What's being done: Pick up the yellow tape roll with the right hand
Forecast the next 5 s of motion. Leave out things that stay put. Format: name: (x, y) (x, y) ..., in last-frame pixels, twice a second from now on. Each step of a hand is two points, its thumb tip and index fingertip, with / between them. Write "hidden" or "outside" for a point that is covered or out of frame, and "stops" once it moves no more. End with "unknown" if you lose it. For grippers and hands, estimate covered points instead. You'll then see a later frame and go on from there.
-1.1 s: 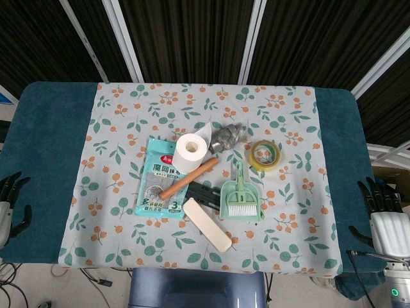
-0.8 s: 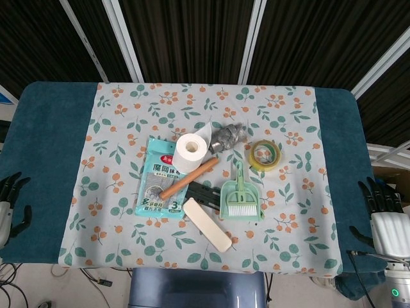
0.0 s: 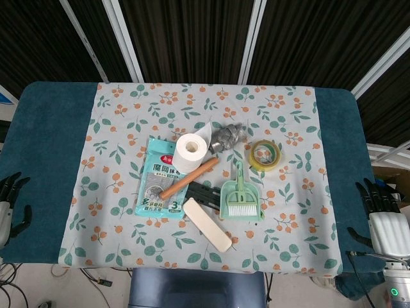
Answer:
yellow tape roll: (265, 155) (265, 155) (265, 155) (265, 155) (264, 156) (263, 157) (261, 157) (259, 154) (261, 144) (266, 129) (268, 120)
left hand: (28, 206)/(29, 178) (29, 207)/(31, 179) (28, 207)/(30, 180) (27, 208)/(27, 180) (24, 207)/(24, 180) (22, 207)/(23, 180) (21, 206)/(21, 179) (21, 206)/(22, 179) stops
right hand: (348, 228)/(356, 184) (335, 220)/(336, 174) (305, 193)/(299, 149) (273, 175)/(267, 134) (262, 172)/(258, 134) (260, 171)/(258, 137) (259, 171)/(257, 139) (258, 168)/(256, 137) (260, 160)/(261, 126) (263, 146)/(269, 109) (265, 137)/(274, 99)

